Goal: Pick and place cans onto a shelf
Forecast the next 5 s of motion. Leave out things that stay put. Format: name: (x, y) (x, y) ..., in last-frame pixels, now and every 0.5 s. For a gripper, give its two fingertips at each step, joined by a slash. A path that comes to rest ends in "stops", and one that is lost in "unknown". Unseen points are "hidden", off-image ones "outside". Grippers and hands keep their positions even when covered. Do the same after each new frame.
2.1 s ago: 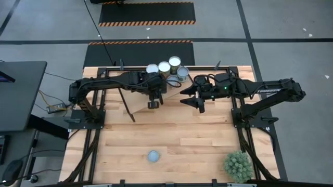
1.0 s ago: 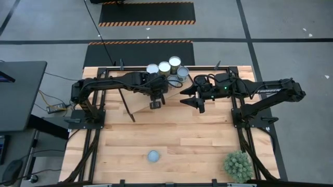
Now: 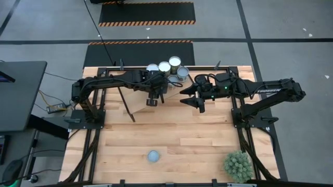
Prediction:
short blue-grey can: (153, 156) (153, 156) (153, 156) (153, 156) (153, 156) (153, 156) (153, 156) (153, 156) (153, 156) (153, 154) (155, 149)
robot's left gripper: (160, 87)/(160, 93) (161, 84)/(161, 90) (163, 83)/(162, 89) (169, 99)/(169, 105) (163, 141)/(162, 148) (159, 161)/(159, 169) (155, 162)/(155, 169) (154, 161)/(154, 167) (153, 160)/(153, 163) (154, 159)/(154, 160) (156, 153)/(156, 153)
robot's right gripper: (180, 101)/(180, 93) (180, 101)/(180, 93) (180, 100)/(180, 92) (188, 96)/(187, 87) (191, 102)/(189, 93) (191, 105)/(189, 96) stops

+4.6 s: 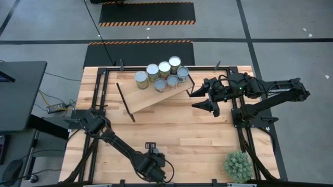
short blue-grey can: (153, 154) (155, 147) (156, 133) (156, 120) hidden hidden hidden hidden hidden hidden hidden
robot's left gripper: (153, 158)/(153, 158) (157, 152)/(157, 152) (157, 142)/(157, 142) (157, 122)/(157, 123) (151, 110)/(151, 110) (151, 98)/(151, 98) (152, 98)/(152, 98) (151, 98)/(152, 100) (151, 94)/(152, 99) (151, 95)/(151, 100) (151, 91)/(151, 96)
robot's right gripper: (191, 106)/(189, 96) (191, 105)/(189, 96) (193, 104)/(191, 95) (193, 103)/(191, 94) (192, 100)/(191, 91) (191, 96)/(191, 87) stops

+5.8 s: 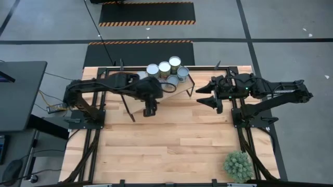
robot's left gripper: (159, 98)/(160, 103) (156, 93)/(157, 99) (154, 88)/(155, 94) (154, 94)/(155, 99) (132, 92)/(132, 92) (122, 94)/(122, 94) (124, 97)/(124, 97) (129, 100)/(129, 100) (130, 100)/(130, 100) (130, 101)/(130, 101) (127, 97)/(127, 98)
robot's right gripper: (196, 100)/(195, 91) (210, 93)/(209, 86) (221, 91)/(219, 86) (221, 94)/(219, 90) (222, 89)/(220, 86) (223, 83)/(222, 81) (224, 80)/(223, 80) (221, 82)/(221, 82) (209, 93)/(209, 93) (209, 92)/(210, 91) (208, 92)/(211, 88)

